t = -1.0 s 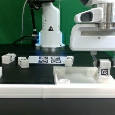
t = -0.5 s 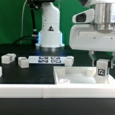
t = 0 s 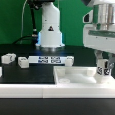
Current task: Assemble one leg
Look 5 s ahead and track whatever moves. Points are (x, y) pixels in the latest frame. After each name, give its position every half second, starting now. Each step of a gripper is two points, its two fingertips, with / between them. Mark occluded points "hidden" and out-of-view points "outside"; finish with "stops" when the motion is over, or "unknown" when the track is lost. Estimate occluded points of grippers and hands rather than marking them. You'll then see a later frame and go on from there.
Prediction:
white table leg with marker tags: (104, 72) (103, 72) (104, 72) (104, 72) (104, 72) (102, 71) (100, 71) (100, 71) (101, 72) (102, 72) (103, 72)
white square tabletop: (84, 78) (84, 78) (84, 78) (84, 78) (84, 78) (83, 77) (81, 77) (82, 77) (83, 77) stops
gripper: (101, 65)/(108, 67) (102, 65)/(106, 67) (96, 64)/(113, 68) (95, 65)/outside (94, 66)/outside (92, 67)/(109, 66) (96, 67)/(105, 67) (95, 67)/(105, 67) (97, 67)/(106, 68) (101, 66)/(107, 68) (102, 66)/(106, 68)

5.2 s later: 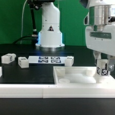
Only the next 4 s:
white table leg with marker tags: (103, 72) (103, 72) (103, 72) (103, 72) (103, 71) (100, 71) (98, 71) (95, 71) (93, 71)
white square tabletop: (84, 78) (84, 78) (84, 78) (84, 78) (83, 77) (81, 77) (80, 77) (77, 76) (75, 76)
gripper: (101, 66)/(107, 69) (96, 65)/(113, 69) (93, 66)/outside (93, 66)/outside (95, 67)/(109, 67) (97, 67)/(107, 67) (93, 66)/(104, 68) (87, 66)/(96, 68) (82, 65)/(101, 69)

